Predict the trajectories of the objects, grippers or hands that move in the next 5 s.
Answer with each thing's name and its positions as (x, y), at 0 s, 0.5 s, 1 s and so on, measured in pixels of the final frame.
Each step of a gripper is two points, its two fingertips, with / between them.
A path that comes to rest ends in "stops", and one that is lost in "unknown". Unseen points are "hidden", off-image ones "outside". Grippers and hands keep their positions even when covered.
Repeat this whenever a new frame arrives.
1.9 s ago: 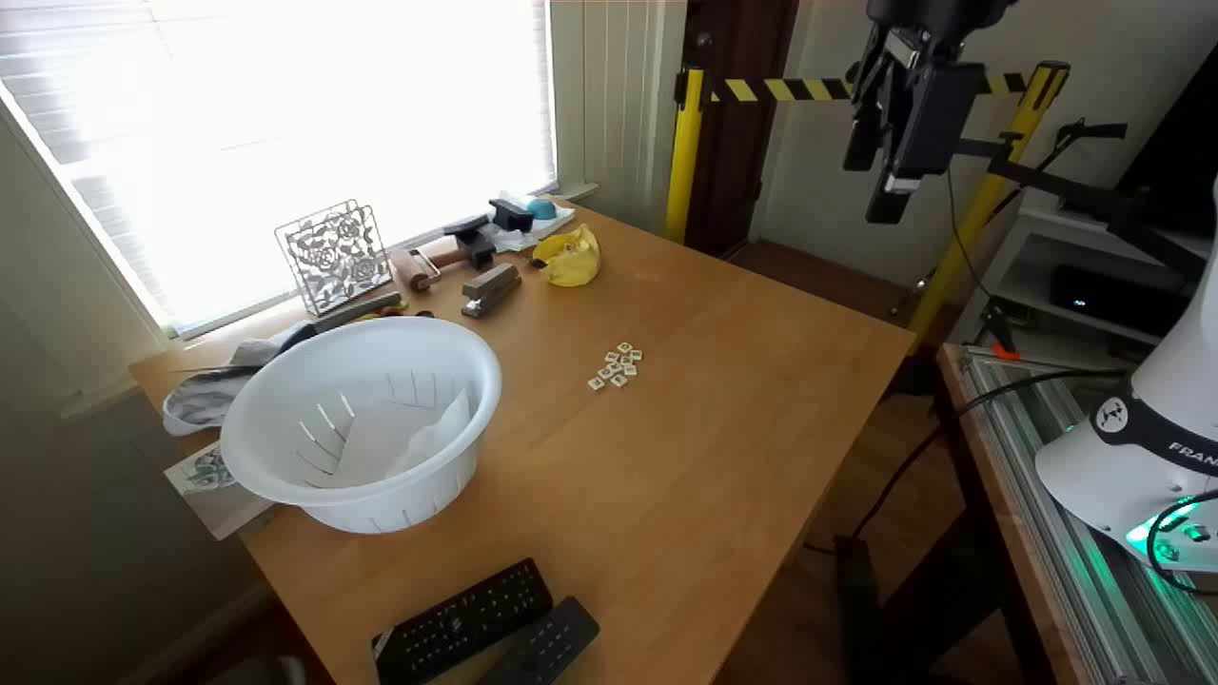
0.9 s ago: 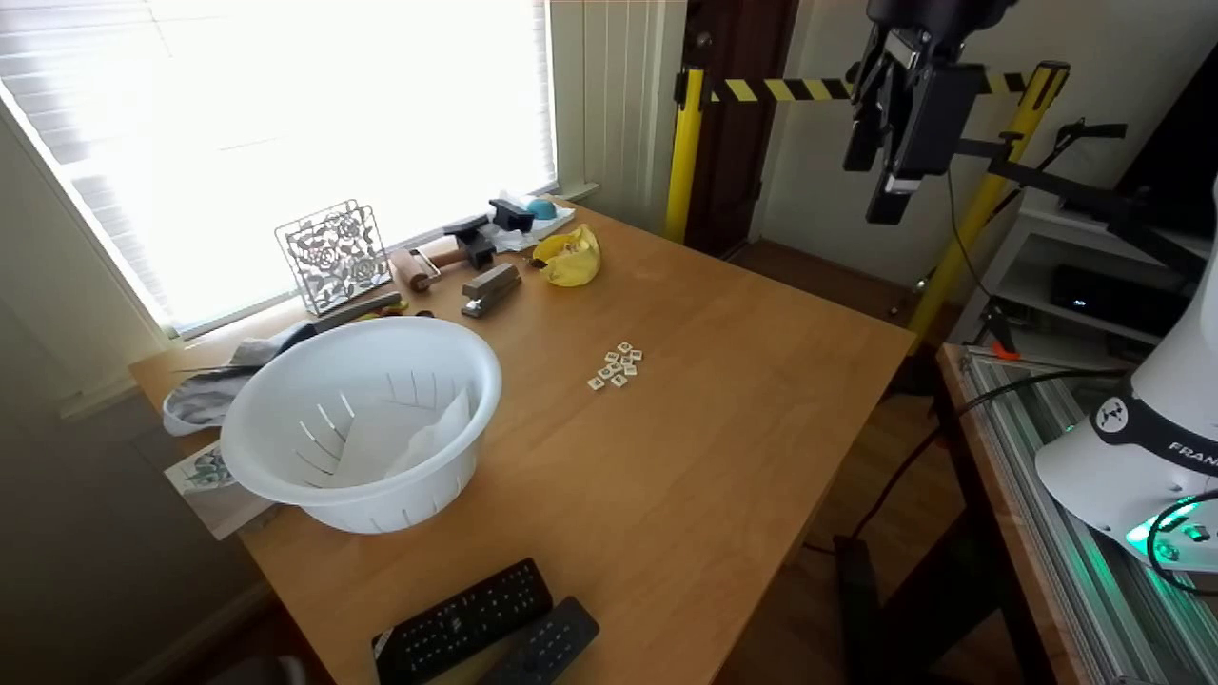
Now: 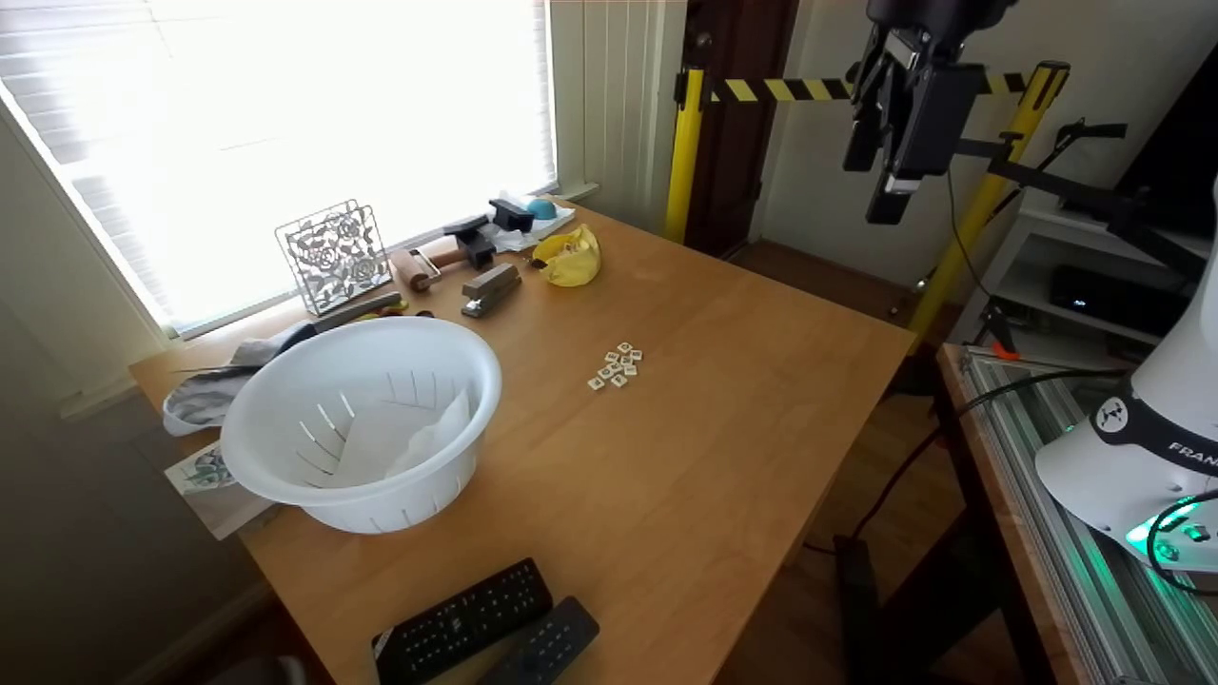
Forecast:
gripper: (853, 162)/(874, 209) (853, 162)/(874, 209) (851, 176)/(863, 218) (851, 177)/(863, 219) (851, 176)/(863, 219) (839, 190)/(835, 222) (775, 204)/(757, 230) (713, 231)/(698, 260) (700, 235)/(685, 265) (688, 257)/(671, 286) (670, 291)/(651, 321)

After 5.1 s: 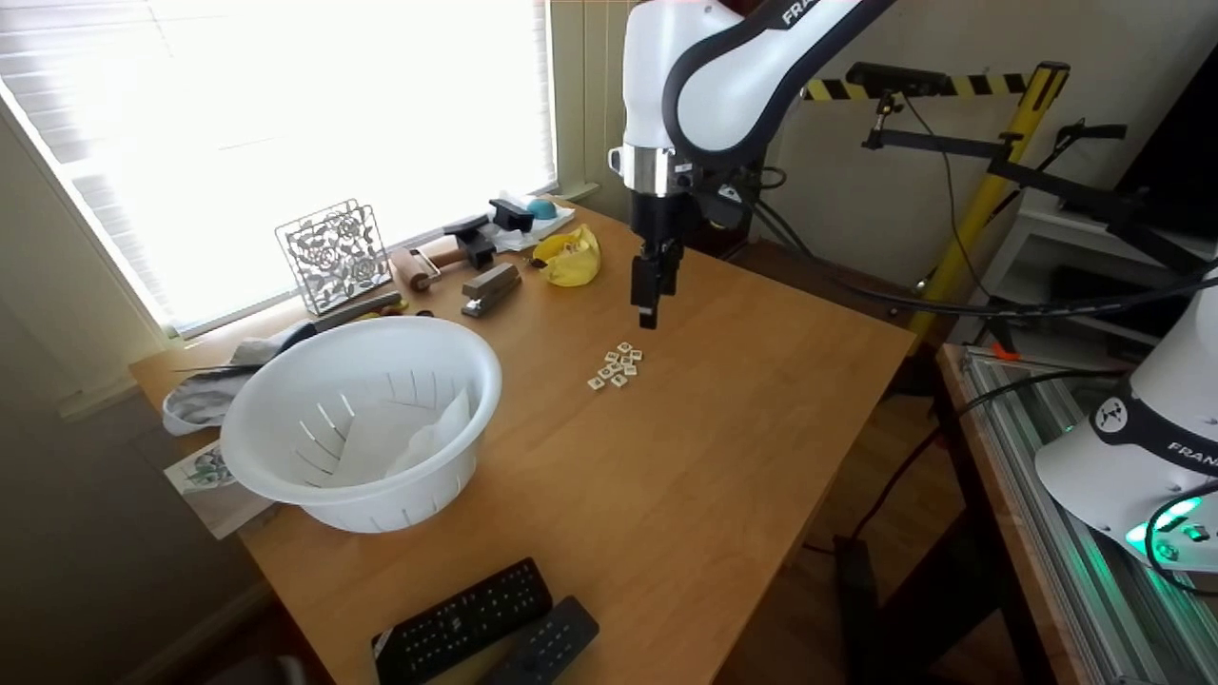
gripper: (667, 295)/(648, 325) (661, 301)/(643, 332) (651, 313)/(630, 346) (645, 332)/(624, 364) (636, 355)/(626, 369) (620, 365)/(620, 365) (606, 369)/(606, 370) (606, 377)/(606, 378) (613, 380)/(613, 381) stops

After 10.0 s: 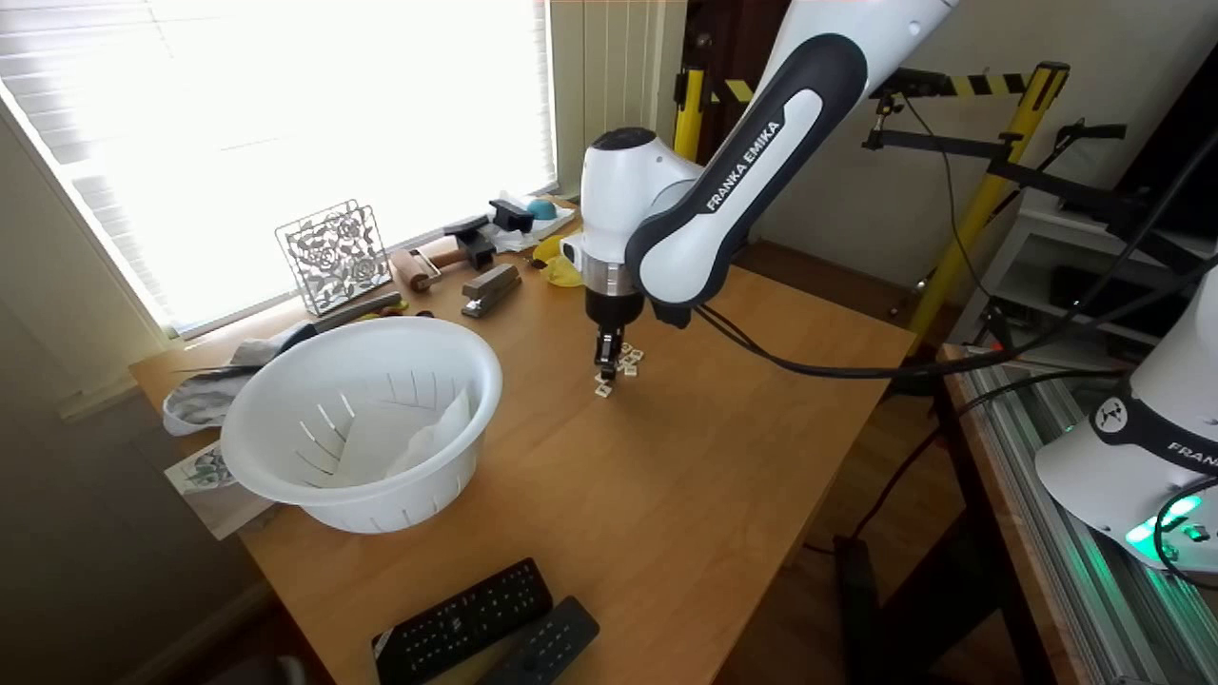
white letter tile: (603, 377) (620, 367) (632, 360) stops
white letter tile: (620, 363) hidden hidden hidden (645, 348) stops
white letter tile: (628, 360) (642, 351) (653, 344) (653, 344) hidden hidden hidden hidden hidden hidden hidden
white letter tile: (638, 354) (651, 345) (660, 339) (660, 339) hidden hidden hidden hidden hidden hidden hidden
gripper: (609, 376)/(609, 376) (631, 366)/(631, 366) (636, 356)/(635, 356) (638, 350)/(638, 350) (652, 357)/(652, 357) (659, 355)/(659, 356) (655, 348)/(655, 349) (644, 346)/(644, 346) (638, 362)/(638, 363) (647, 372)/(647, 372) (651, 367)/(651, 368)

